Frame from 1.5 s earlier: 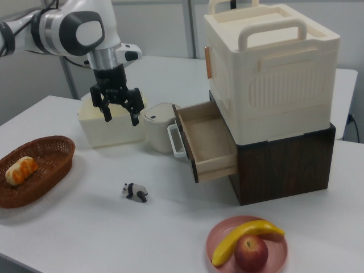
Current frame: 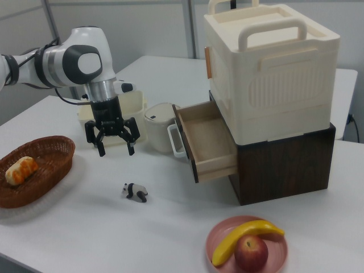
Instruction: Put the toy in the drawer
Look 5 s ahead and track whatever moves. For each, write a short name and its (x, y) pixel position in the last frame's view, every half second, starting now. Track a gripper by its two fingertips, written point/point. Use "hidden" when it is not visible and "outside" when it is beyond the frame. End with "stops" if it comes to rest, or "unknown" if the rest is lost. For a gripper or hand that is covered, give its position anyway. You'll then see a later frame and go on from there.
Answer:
gripper: (130, 155)/(105, 155) (130, 155)/(105, 155) (132, 155)/(105, 157) (132, 155)/(105, 157) (132, 155)/(105, 157) (134, 156)/(105, 159) (134, 156)/(105, 160) (134, 156)/(105, 160) (136, 155)/(106, 161) (151, 167)/(122, 174) (151, 165)/(122, 172)

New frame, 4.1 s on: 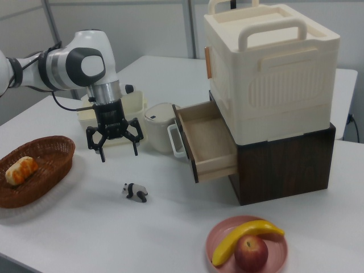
gripper: (136, 155)/(106, 162) (151, 167)/(122, 173) (151, 165)/(122, 172) (151, 165)/(122, 172) (151, 165)/(122, 172) (151, 165)/(122, 172) (151, 165)/(122, 172) (151, 165)/(122, 172) (150, 164)/(122, 169) (148, 159)/(125, 159) (144, 162)/(135, 153)

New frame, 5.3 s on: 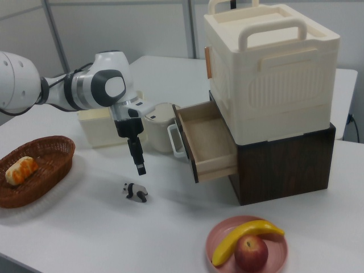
toy panda: (135, 192) (135, 192) (135, 192) (135, 192) (135, 192) (134, 194) (134, 195) (134, 195) (134, 195) (134, 195) (137, 181)
gripper: (143, 175)/(140, 164) (146, 179)/(130, 176) (145, 176)/(129, 171) (144, 174)/(134, 166) (138, 185)/(143, 172) (133, 208)/(142, 194) (137, 201)/(144, 186) (134, 195)/(141, 180) (130, 196)/(137, 181) (129, 199)/(135, 184) (131, 198)/(134, 192)

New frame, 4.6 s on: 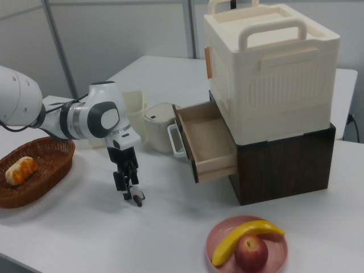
toy panda: (134, 195) (138, 179) (142, 164) (149, 139) (157, 112) (175, 112) (193, 113) (202, 118) (203, 125) (203, 132) (204, 134)
gripper: (129, 199)/(135, 185) (131, 198)/(134, 192) (138, 178)/(140, 171) (141, 139)/(141, 132) (154, 116)/(154, 108) (178, 109)/(178, 100) (196, 111)/(195, 102) (201, 131)/(200, 122) (201, 134)/(198, 117) (198, 115)/(194, 97) (167, 88)/(155, 75)

